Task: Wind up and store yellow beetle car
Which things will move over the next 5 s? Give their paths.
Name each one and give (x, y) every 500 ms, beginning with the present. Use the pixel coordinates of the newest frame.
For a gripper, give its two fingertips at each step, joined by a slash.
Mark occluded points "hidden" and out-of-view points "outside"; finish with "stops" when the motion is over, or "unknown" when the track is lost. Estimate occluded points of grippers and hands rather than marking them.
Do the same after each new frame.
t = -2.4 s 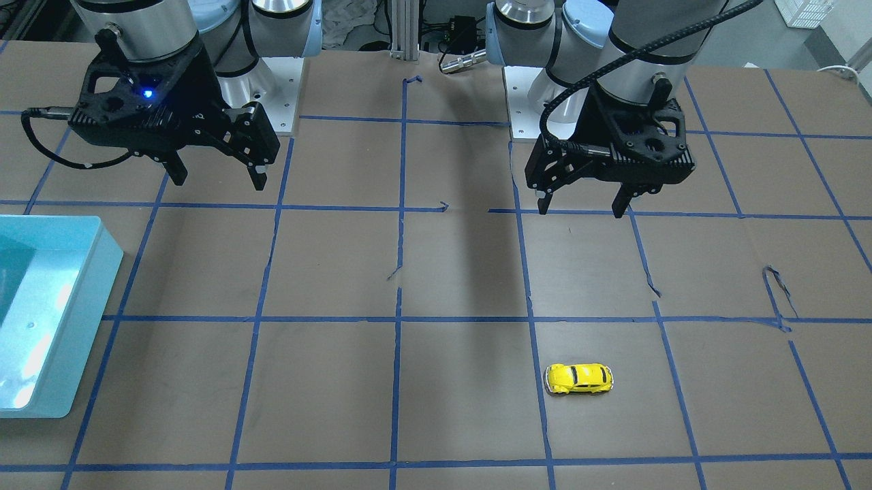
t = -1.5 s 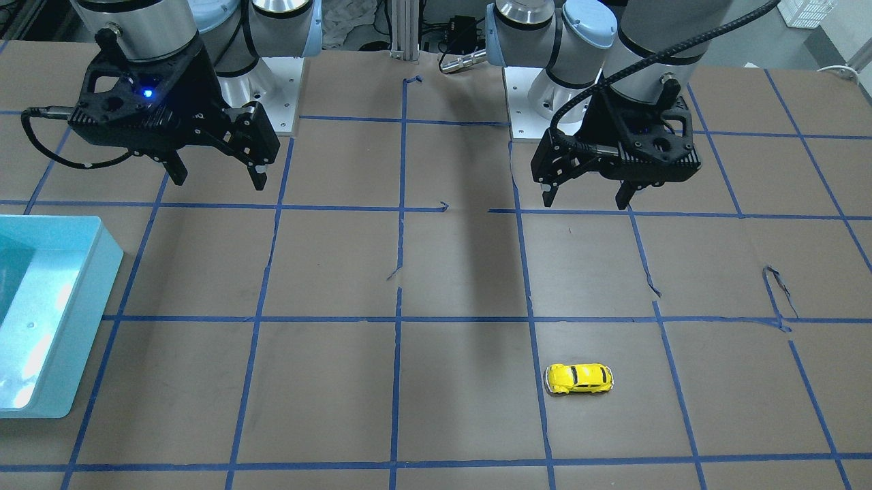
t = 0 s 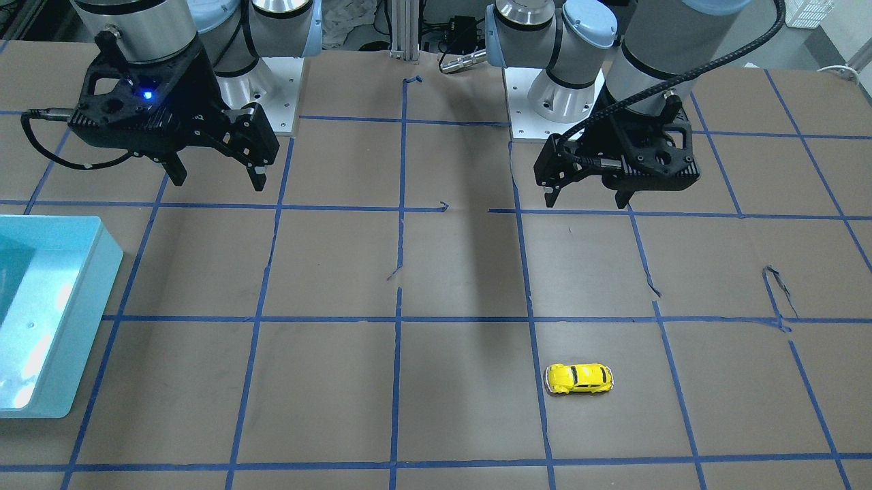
yellow beetle toy car: (579, 378) (579, 378) (579, 378) (579, 378) (579, 378) (579, 378) (579, 378) (579, 378) (575, 379) (569, 380) (560, 379)
robot's left gripper: (614, 204)/(550, 203) (616, 207)/(552, 207) (625, 219)/(565, 228) (634, 236)/(598, 271) (614, 280)/(605, 329) (591, 323)/(593, 374) (583, 344)/(586, 394) (577, 349)/(582, 399) (576, 357)/(579, 394) (578, 372)/(581, 397) (552, 369)/(555, 393)

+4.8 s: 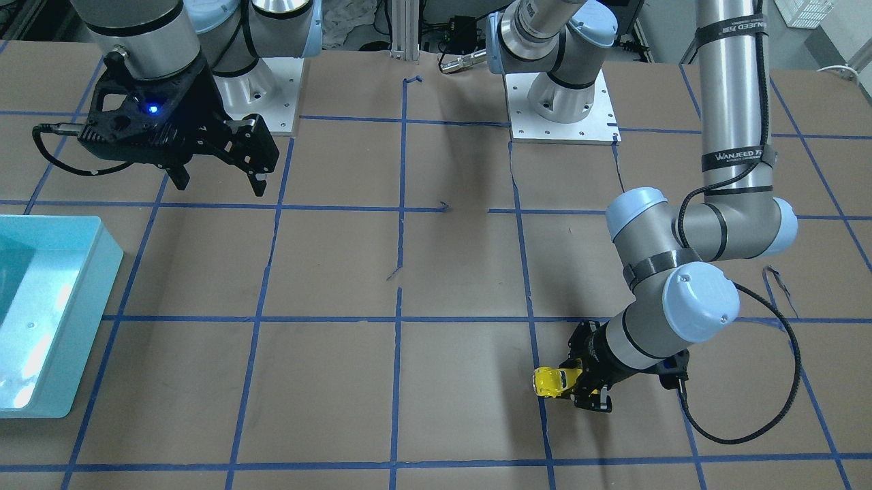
yellow beetle toy car: (565, 381) (555, 377) (552, 375) (568, 378) (587, 376) (598, 374) (604, 372) (546, 371) (460, 369) (293, 365) (178, 363)
robot's left gripper: (563, 371)/(566, 395) (545, 367)/(548, 392) (547, 364)/(549, 388) (564, 367)/(568, 391) (580, 367)/(584, 392) (597, 362)/(601, 386) (603, 360)/(607, 385) (611, 353)/(618, 396) (648, 327)/(645, 369) (701, 270)/(661, 307) (698, 230)/(637, 248)

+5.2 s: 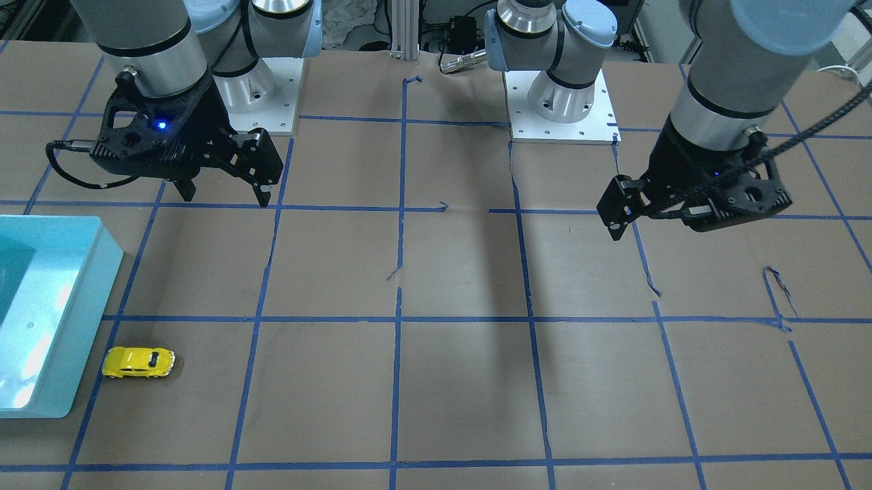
robot's left gripper: (681, 222)/(617, 237) (647, 214)/(581, 220) (640, 201)/(574, 198) (632, 182)/(568, 176) (633, 176)/(568, 170) stops
robot's right gripper: (263, 200)/(195, 196) (264, 200)/(196, 196) (264, 201)/(195, 196) (261, 200)/(190, 212) (252, 197)/(186, 227) (248, 196)/(192, 238) (232, 200)/(193, 252) (207, 211)/(176, 267) (184, 245)/(155, 301) (141, 310)/(123, 367) (127, 335)/(116, 390)

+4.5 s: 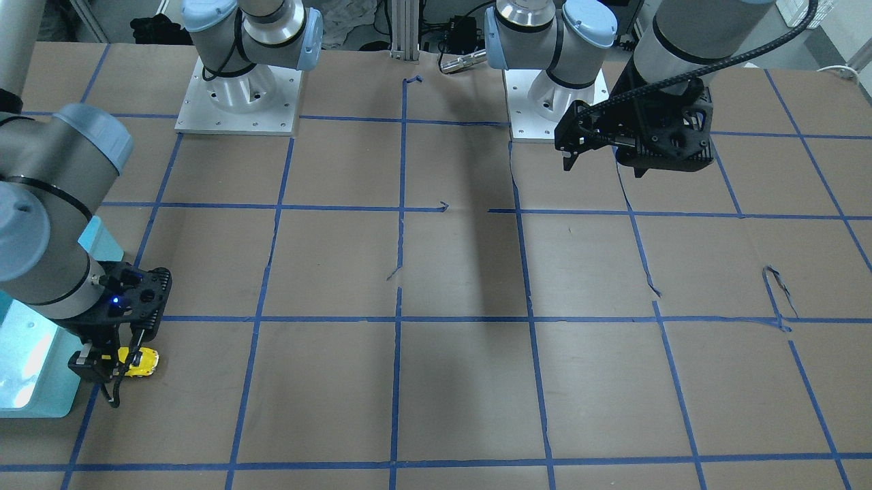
yellow beetle toy car: (123, 362) (123, 362) (123, 362) (122, 361) (118, 356) (95, 346) (68, 336) (46, 324) (28, 311) stops
robot's right gripper: (143, 308)/(124, 365) (128, 335)/(116, 391) (124, 329)/(113, 381) (128, 328)/(120, 371) (122, 340)/(116, 365) (117, 341)/(110, 367) (87, 325)/(77, 352) (17, 304)/(6, 330) (14, 289)/(3, 313) (29, 295)/(19, 319) (31, 284)/(13, 327)

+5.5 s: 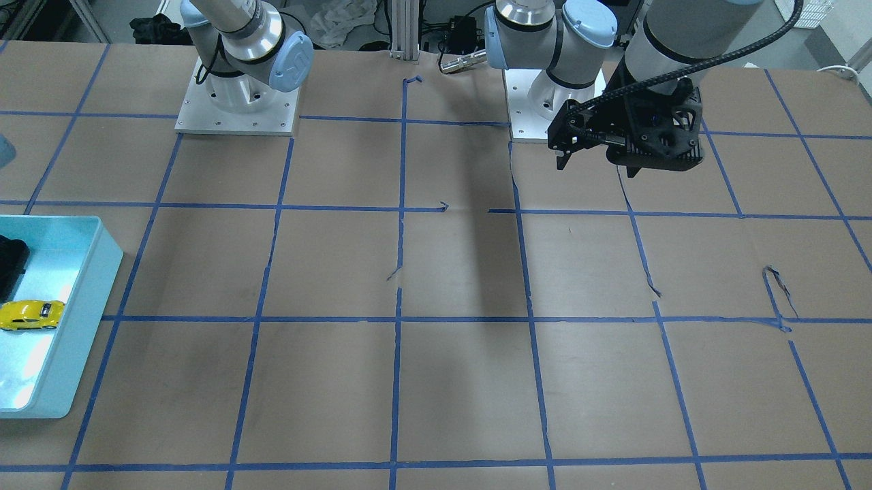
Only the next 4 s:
robot's right gripper: (20, 275)/outside outside outside (61, 161)/(2, 213) (194, 166)/(131, 207) (271, 194)/(202, 213) (240, 215)/(163, 220) (232, 208)/(156, 204) (246, 194)/(173, 191)

